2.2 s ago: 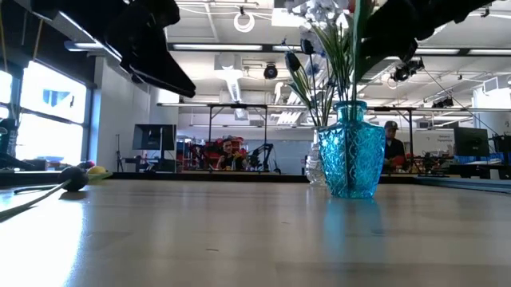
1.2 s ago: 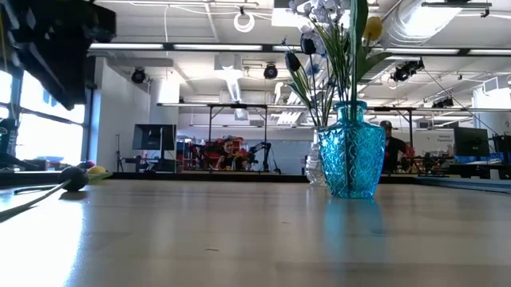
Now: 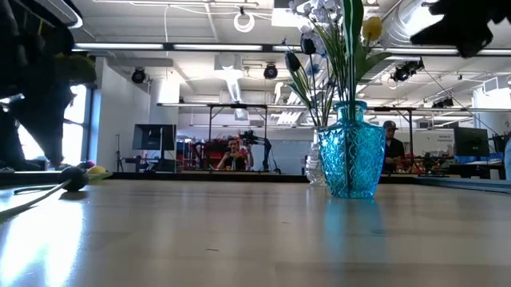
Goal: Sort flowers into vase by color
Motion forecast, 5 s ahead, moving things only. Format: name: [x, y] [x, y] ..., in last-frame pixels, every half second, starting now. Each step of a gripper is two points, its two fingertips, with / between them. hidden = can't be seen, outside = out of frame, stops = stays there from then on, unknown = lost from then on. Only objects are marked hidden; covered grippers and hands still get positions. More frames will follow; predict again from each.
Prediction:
black tulip: [38, 198] [38, 198] [58, 195] [107, 187] [156, 179] [184, 179] [192, 182] [189, 183] [203, 181] [237, 139] [293, 40]
robot's left gripper: [27, 166]/[60, 161] [58, 177]/[79, 175] [52, 189]/[63, 189] [132, 178]/[132, 178] [216, 151]/[216, 150] [237, 181]/[238, 181] [213, 173]/[219, 172] [196, 183]/[201, 185] [201, 187]/[202, 187] [268, 137]/[268, 137] [296, 30]/[296, 30]
robot's right gripper: [429, 12]/[412, 39] [417, 59]/[405, 78] [412, 71]/[402, 86] [407, 68]/[399, 84] [403, 57]/[397, 76] [380, 44]/[375, 68] [376, 30]/[371, 59] [376, 29]/[371, 58] [376, 29]/[371, 58] [423, 0]/[408, 34] outside/[420, 27]

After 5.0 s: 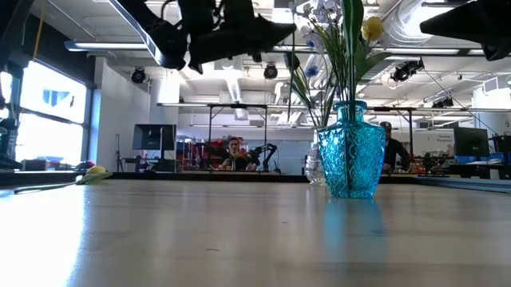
black tulip: [293, 40] [286, 26] [304, 59] [310, 89] [314, 101] [313, 104] stops
yellow tulip: [70, 182] [70, 182] [70, 182] [70, 182] [70, 182] [70, 182] [70, 182] [70, 182] [70, 182] [110, 166] [150, 151]
robot's left gripper: [296, 30]/[296, 30] [287, 19]/[287, 19] [304, 51]/[304, 51] [311, 79]/[311, 79] [306, 92]/[308, 91] [299, 101]/[301, 100] [236, 140]/[237, 142] [135, 173]/[136, 175] [94, 165]/[98, 165] [66, 182]/[76, 182] [106, 181]/[106, 181]
robot's right gripper: outside/[420, 27] [427, 1]/[414, 32] [421, 2]/[410, 34] [420, 0]/[409, 33] [420, 0]/[409, 32] [420, 0]/[409, 32] [420, 0]/[409, 32] [421, 1]/[410, 33] [402, 13]/[396, 41] [398, 17]/[392, 44] [398, 18]/[392, 44]

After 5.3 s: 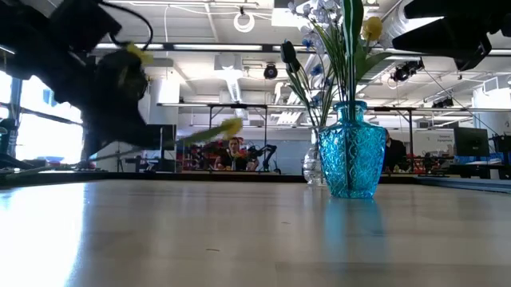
yellow tulip: [174, 142] [155, 48] [222, 35] [243, 37] [293, 36] [355, 34] [375, 29] [358, 38] [362, 41] [363, 52] [248, 90]
blue glass vase: [351, 151] [351, 151] [351, 151] [351, 151] [351, 151] [351, 151] [345, 150] [328, 167] [323, 171] stops
bunch of orange, yellow and white flowers: [346, 72] [346, 72] [346, 72] [346, 72] [345, 72] [344, 72] [338, 69] [248, 174] [236, 173] stops
robot's left gripper: [156, 149]/[156, 148] outside outside outside [245, 72]/[244, 72] [243, 76]/[242, 76] [243, 76]/[242, 76] [243, 76]/[242, 76] [243, 76]/[242, 76] [243, 76]/[242, 76] [174, 58]/[173, 57]
robot's right gripper: [401, 16]/[391, 45] outside outside outside outside outside outside outside outside outside outside

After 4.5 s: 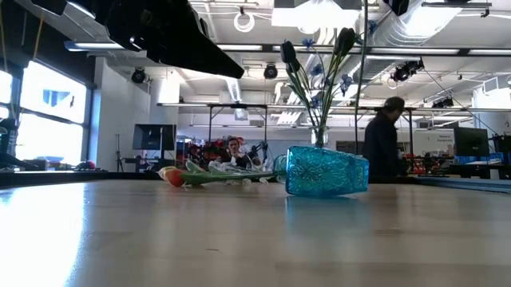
yellow tulip: [363, 52] [248, 90] [134, 128] [119, 184] [118, 194] stops
robot's left gripper: [243, 76]/[242, 76] [174, 58]/[173, 57] [131, 13]/[129, 10] [129, 19]/[127, 17] [132, 30]/[131, 28] [141, 37]/[141, 36] [142, 46]/[142, 45] [156, 73]/[156, 74] [159, 79]/[159, 80] stops
robot's right gripper: outside outside [127, 65]/[128, 66] [158, 123]/[173, 142] [231, 156]/[248, 156] [242, 171]/[251, 168] [259, 167]/[272, 169] [250, 177]/[268, 180] [248, 174]/[266, 180] [229, 169]/[250, 177] [227, 176]/[247, 180]

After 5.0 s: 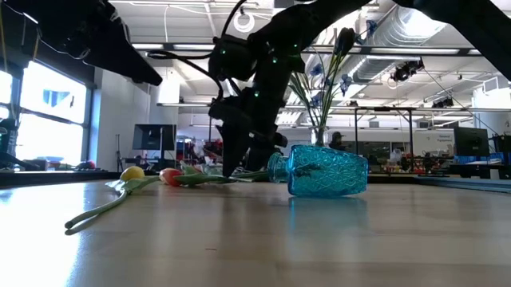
blue glass vase: [319, 171] [319, 171] [325, 170] [331, 170] [345, 171] [354, 171] [364, 171] [367, 171] stops
bunch of orange, yellow and white flowers: [233, 175] [231, 173] [222, 167] [212, 161] [222, 163] [229, 166] [237, 169] stops
robot's left gripper: [162, 81]/[162, 81] [163, 81]/[163, 82] [163, 81]/[163, 82] [163, 81]/[163, 82] [163, 81]/[163, 82] [163, 82]/[163, 83] [165, 95]/[165, 96] [168, 99]/[166, 101] [207, 117]/[201, 125] [225, 163]/[220, 171] [219, 176]/[219, 176]
robot's right gripper: [227, 176]/[247, 180] [235, 189]/[245, 190] [222, 169]/[223, 169] [237, 169]/[238, 170] [250, 173]/[250, 173] [265, 175]/[265, 175] [267, 176]/[272, 177] [255, 158]/[264, 163] [278, 90]/[284, 95] [347, 36]/[349, 58] [359, 27]/[359, 52]

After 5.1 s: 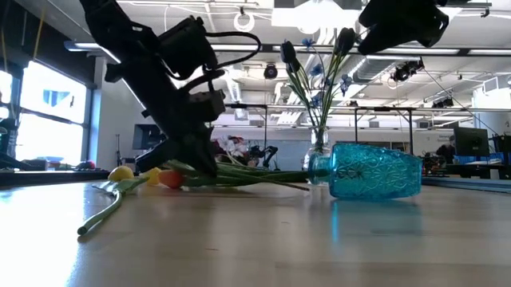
blue glass vase: [368, 171] [367, 171] [367, 171] [369, 171] [369, 171] [369, 171] [369, 171] [369, 171] [370, 171] [401, 155] [464, 141]
bunch of orange, yellow and white flowers: [237, 171] [236, 172] [236, 171] [248, 170] [251, 171] [251, 171] [251, 171] [251, 171] [249, 162] [266, 119] [307, 67]
robot's left gripper: [216, 174]/[215, 175] [217, 154]/[217, 154] [216, 166]/[216, 166] [240, 165]/[240, 165] [264, 146]/[260, 152] [209, 121]/[203, 127] [162, 122]/[159, 125] [170, 113]/[167, 115] [168, 112]/[165, 114] stops
robot's right gripper: [360, 27]/[360, 53] [362, 28]/[361, 54] [362, 27]/[361, 53] [361, 25]/[360, 52] [350, 29]/[352, 54] [296, 78]/[307, 96] [271, 156]/[287, 158] [279, 192]/[289, 188] [285, 185]/[285, 185] [301, 138]/[301, 138] [342, 103]/[342, 103]

